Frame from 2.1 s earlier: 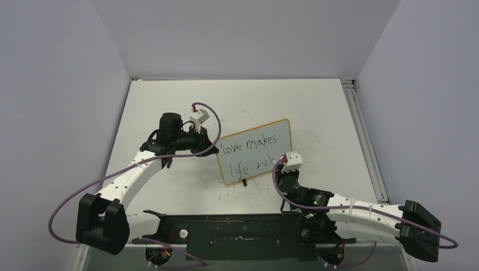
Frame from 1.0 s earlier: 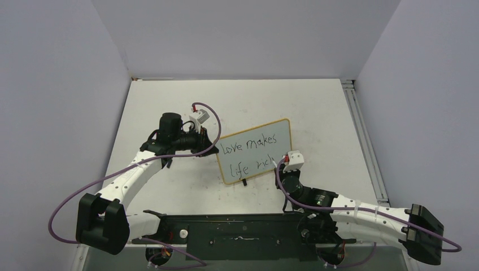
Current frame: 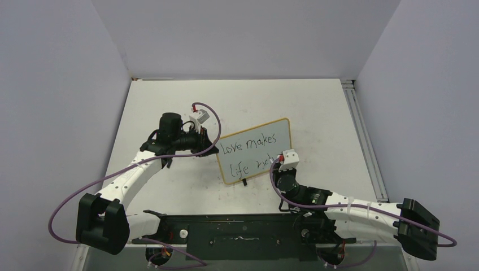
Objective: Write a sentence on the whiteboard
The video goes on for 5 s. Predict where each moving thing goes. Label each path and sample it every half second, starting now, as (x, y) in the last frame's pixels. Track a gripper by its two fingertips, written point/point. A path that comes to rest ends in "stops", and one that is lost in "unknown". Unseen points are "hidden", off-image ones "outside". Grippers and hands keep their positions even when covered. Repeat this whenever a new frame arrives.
white marker pen: (278, 165) (279, 165) (280, 165) (283, 166) (284, 166) (286, 165) (288, 163) (290, 157) (293, 151) (297, 148) (298, 148)
robot's left gripper: (217, 149)/(218, 150) (217, 149)/(218, 150) (217, 149)/(218, 150) (217, 149)/(218, 150) (217, 149)/(218, 150) (217, 149)/(218, 150) (215, 148)/(220, 151) (197, 139)/(210, 146) (158, 148)/(172, 141) (160, 165)/(169, 160) (165, 165)/(173, 163)
robot's right gripper: (273, 167)/(276, 166) (275, 166)/(278, 165) (276, 166)/(279, 165) (280, 168)/(283, 168) (281, 167)/(284, 167) (282, 166)/(285, 166) (285, 163)/(288, 163) (284, 158)/(287, 157) (289, 151)/(293, 150) (296, 149)/(299, 148) (296, 149)/(300, 148)

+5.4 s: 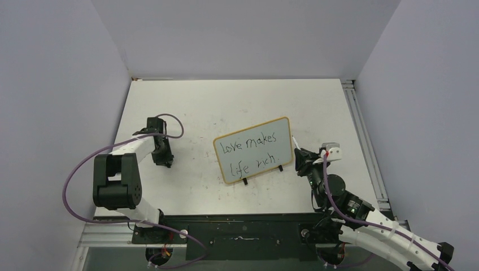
white marker pen: (299, 148) (299, 148) (285, 150) (272, 148) (255, 157) (253, 174) (248, 187) (248, 191) (247, 190) (245, 189) (243, 192)
black marker cap: (169, 163) (168, 163) hidden (208, 153) (219, 172) (228, 189) (230, 194) (231, 196) stops
robot's left gripper: (166, 164)/(170, 163) (167, 163)/(169, 163) (166, 144)/(167, 143) (192, 138)/(193, 139) (218, 172)/(219, 174) (227, 189)/(227, 191) (230, 194)/(230, 195) stops
robot's right gripper: (296, 149)/(299, 148) (296, 149)/(299, 148) (282, 151)/(285, 150) (270, 146)/(273, 144) (252, 157)/(254, 155) (252, 175)/(253, 173) (251, 185)/(252, 183) (251, 188)/(252, 187) (250, 189)/(251, 187) stops

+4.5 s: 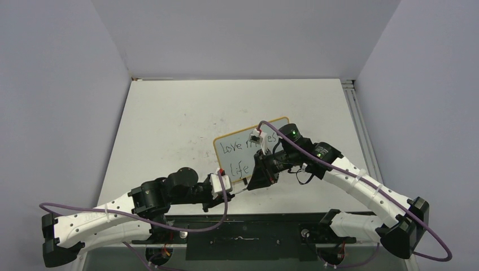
white marker pen: (245, 189) (243, 192) (240, 195) (239, 196) (239, 198) (238, 199) (241, 196) (246, 189) (247, 180) (248, 170) (247, 166)
black marker cap: (231, 196) (229, 199) (228, 201) (227, 202) (226, 203) (226, 203) (228, 198) (233, 189) (233, 177) (233, 166) (232, 162)
robot's left gripper: (231, 196)/(231, 198) (230, 196)/(231, 198) (227, 200)/(227, 202) (225, 201)/(226, 203) (225, 201)/(225, 203) (226, 203)/(226, 205) (224, 186)/(227, 197) (218, 167)/(231, 184) (215, 152)/(228, 159) (226, 154)/(232, 156) (230, 155)/(231, 156)
robot's right gripper: (248, 188)/(249, 186) (246, 190)/(247, 189) (239, 197)/(240, 196) (235, 199)/(236, 197) (234, 200)/(235, 198) (235, 201)/(236, 200) (239, 198)/(240, 196) (247, 187)/(248, 185) (249, 172)/(249, 170) (246, 170)/(246, 167) (245, 168)/(246, 165)

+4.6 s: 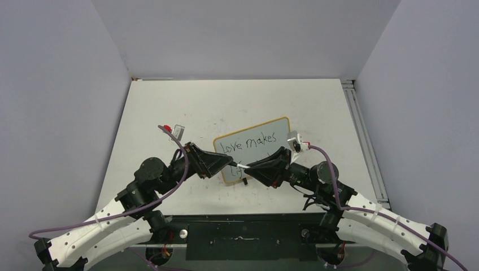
white marker pen: (248, 168) (247, 166) (247, 164) (245, 160) (246, 158) (246, 156) (246, 154) (245, 152) (265, 134) hidden hidden
black marker cap: (233, 163) (232, 161) (231, 159) (230, 156) (231, 154) (230, 152) (230, 150) (230, 148) (253, 126) (288, 120) (311, 140)
robot's left gripper: (227, 155)/(232, 156) (230, 155)/(231, 155) (230, 153)/(230, 153) (229, 149)/(229, 150) (229, 146)/(229, 147) (230, 146)/(231, 147) (228, 143)/(229, 143) (230, 142)/(230, 143) (219, 141)/(231, 145) (179, 121)/(196, 120) (164, 131)/(185, 130)
robot's right gripper: (245, 169)/(246, 166) (245, 168)/(246, 165) (245, 165)/(246, 162) (244, 161)/(244, 157) (243, 158)/(244, 155) (244, 156)/(245, 152) (241, 153)/(242, 149) (242, 151)/(242, 148) (256, 133)/(259, 130) (309, 112)/(313, 113) (313, 143)/(316, 145)

